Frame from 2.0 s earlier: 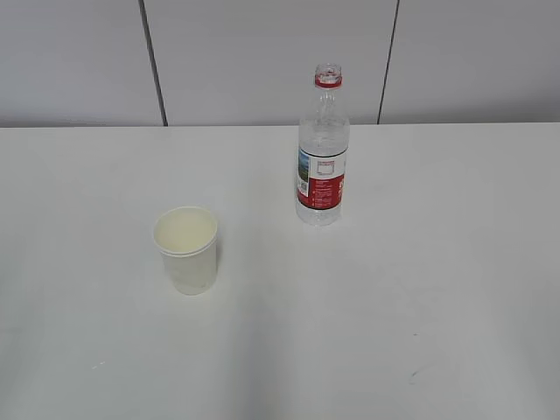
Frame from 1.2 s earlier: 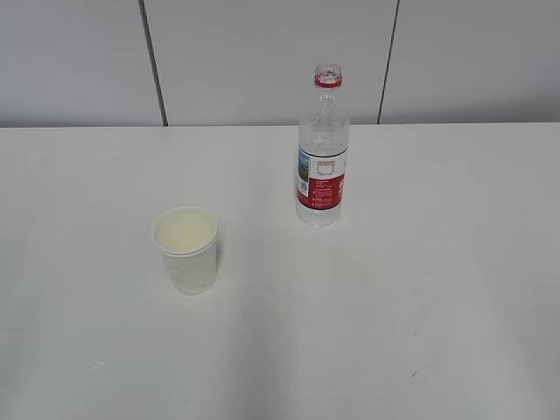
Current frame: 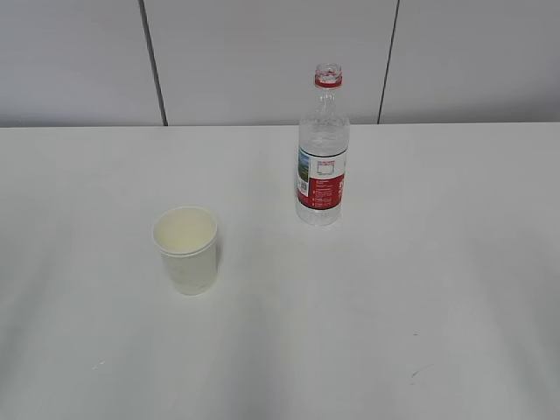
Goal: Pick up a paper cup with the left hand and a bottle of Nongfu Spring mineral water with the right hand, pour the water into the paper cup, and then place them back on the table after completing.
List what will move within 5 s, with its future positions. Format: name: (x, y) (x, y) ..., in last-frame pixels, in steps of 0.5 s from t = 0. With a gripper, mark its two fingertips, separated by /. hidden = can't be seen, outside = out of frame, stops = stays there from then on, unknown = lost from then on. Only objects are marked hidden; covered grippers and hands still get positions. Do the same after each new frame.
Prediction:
robot's left gripper: outside outside outside outside outside outside outside outside outside outside (28, 185)/(63, 192)
robot's right gripper: outside outside outside outside outside outside outside outside (552, 156)/outside (468, 171)/(520, 147) (429, 209)/(473, 187)

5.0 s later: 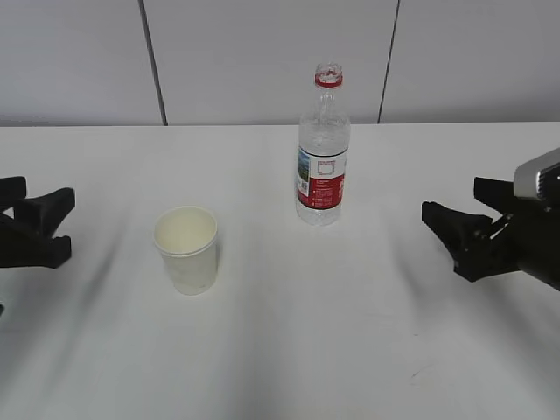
white paper cup: (186, 249) (186, 249) (186, 249) (186, 248) (186, 247) (186, 245) (186, 244) (187, 244) (197, 235) (208, 226) (217, 218)
clear water bottle with red label: (323, 150) (323, 150) (323, 150) (323, 150) (323, 150) (323, 150) (323, 150) (319, 148) (314, 137) (309, 125) (303, 113)
robot's left gripper: (28, 185)/(63, 192) (74, 243)/(112, 257) (126, 255)/(161, 281) (167, 247)/(197, 272) (182, 243)/(208, 266) (189, 244)/(207, 261) (189, 243)/(207, 260) (189, 243)/(207, 260) (188, 244)/(207, 259) (194, 232)/(213, 248) (217, 217)/(236, 232)
robot's right gripper: (429, 209)/(473, 187) (415, 218)/(455, 198) (409, 231)/(448, 212) (408, 232)/(447, 213) (404, 230)/(442, 209) (361, 212)/(391, 188) (325, 192)/(355, 170) (296, 190)/(324, 165) (294, 186)/(315, 166) (295, 180)/(310, 161) (292, 143)/(305, 117)

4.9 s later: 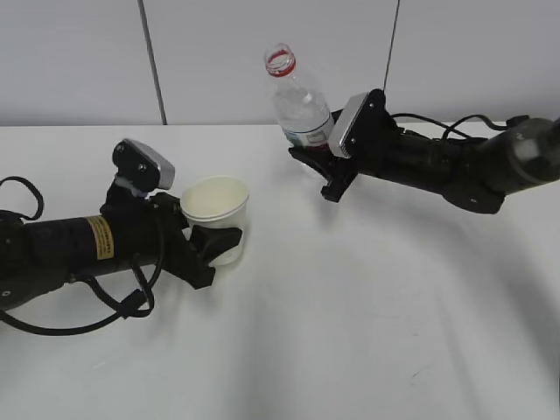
white paper cup: (216, 219) (220, 218) (225, 216) (228, 215) (230, 212) (233, 215) (235, 217) (235, 217) (235, 217) (230, 211) (223, 200)
clear water bottle with red label: (304, 116) (298, 104) (291, 91) (287, 88) (284, 90) (283, 92) (283, 92) (283, 92) (284, 88) (284, 86) (288, 68)
robot's left gripper: (216, 220)/(234, 236) (221, 212)/(239, 226) (227, 216)/(243, 231) (229, 216)/(245, 230) (232, 212)/(248, 226) (236, 213)/(251, 228) (237, 216)/(252, 232) (238, 216)/(252, 232) (238, 216)/(252, 232) (237, 215)/(252, 231) (227, 199)/(243, 213)
robot's right gripper: (294, 149)/(307, 125) (289, 120)/(298, 91) (286, 103)/(290, 72) (286, 93)/(287, 62) (283, 92)/(282, 61) (284, 91)/(281, 61) (284, 91)/(281, 61) (284, 90)/(281, 61) (286, 91)/(283, 61) (289, 84)/(287, 55) (286, 85)/(290, 54)

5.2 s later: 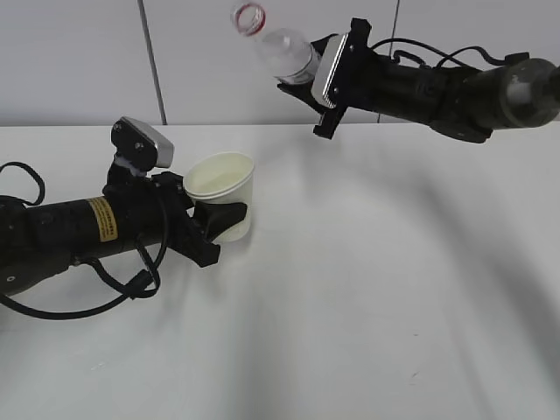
white paper cup: (220, 196) (216, 199) (213, 201) (216, 209) (222, 222) (224, 230) stops
clear water bottle with red label: (291, 56) (300, 47) (312, 59) (319, 91) (321, 129) (325, 146) stops
robot's left gripper: (224, 196)/(241, 209) (214, 200)/(231, 213) (214, 200)/(230, 214) (217, 216)/(233, 230) (225, 228)/(240, 243) (224, 229)/(239, 245) (220, 226)/(242, 250) (194, 239)/(217, 264) (154, 235)/(179, 259) (94, 195)/(129, 210) (49, 142)/(90, 149)
robot's right gripper: (283, 84)/(293, 55) (288, 85)/(303, 65) (292, 94)/(304, 80) (299, 135)/(309, 119) (302, 160)/(313, 143) (304, 181)/(316, 164) (301, 185)/(317, 162) (325, 201)/(338, 173) (356, 199)/(370, 172) (428, 131)/(459, 118) (460, 114)/(496, 105)

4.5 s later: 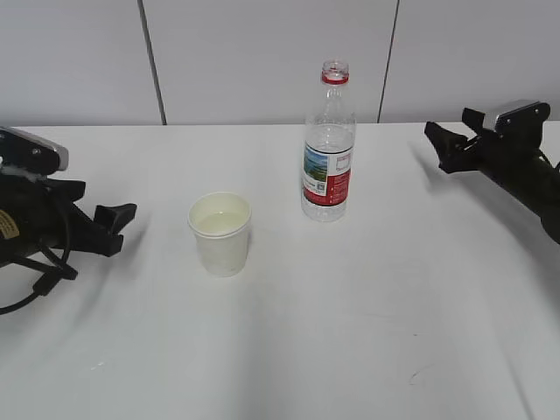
robot's left gripper: (91, 193)/(126, 208) (49, 141)/(91, 148) (65, 139)/(103, 145) (41, 88)/(80, 93) (17, 79)/(58, 85) outside outside outside stops
robot's right gripper: (431, 129)/(462, 117) (461, 112)/(497, 103) (511, 99)/(552, 97) (521, 108)/outside (539, 84)/outside outside outside outside stops

